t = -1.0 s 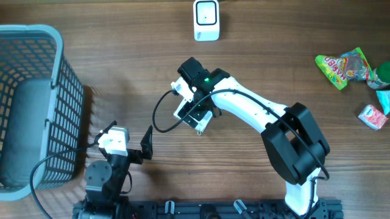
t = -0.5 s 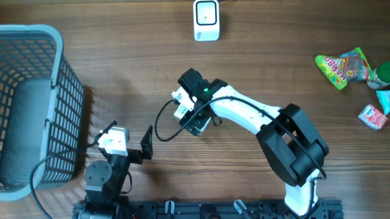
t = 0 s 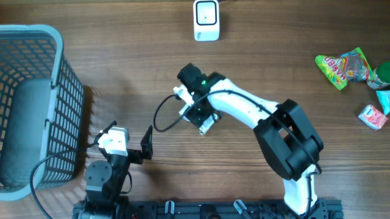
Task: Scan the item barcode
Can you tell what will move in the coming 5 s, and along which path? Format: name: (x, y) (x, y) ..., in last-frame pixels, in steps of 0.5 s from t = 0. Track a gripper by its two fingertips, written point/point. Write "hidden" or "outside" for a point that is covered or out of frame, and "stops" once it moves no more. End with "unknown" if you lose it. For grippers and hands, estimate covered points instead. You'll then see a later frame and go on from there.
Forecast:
small white and blue packet: (199, 118) (204, 113) (209, 108) (207, 102) (202, 97) (201, 94) (202, 95) (202, 95) (200, 72) (198, 49) hidden
robot's right gripper: (194, 121)/(204, 110) (185, 106)/(194, 104) (219, 88)/(237, 104) (219, 126)/(225, 129) (177, 102)/(196, 114) (191, 108)/(202, 84) (191, 104)/(201, 80) (195, 100)/(203, 82) (185, 102)/(194, 95) (188, 68)/(198, 58) outside

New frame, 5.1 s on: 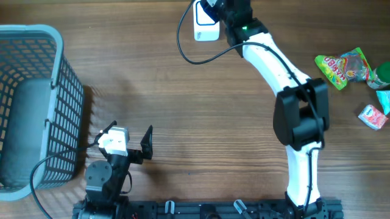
robot's left gripper: (118, 122)/(149, 127) (118, 122)/(149, 127) (118, 122)/(149, 127) (118, 122)/(149, 127) (118, 122)/(149, 127) (118, 122)/(149, 127) (118, 122)/(149, 127) (118, 122)/(149, 127) (118, 122)/(149, 127) (112, 115)/(144, 119) (109, 115)/(141, 118)
robot's right gripper: outside (195, 6)/outside outside (348, 56)/(378, 55) (374, 34)/outside (371, 161)/outside (344, 129)/outside (282, 109)/(318, 104) (276, 113)/(309, 110) stops

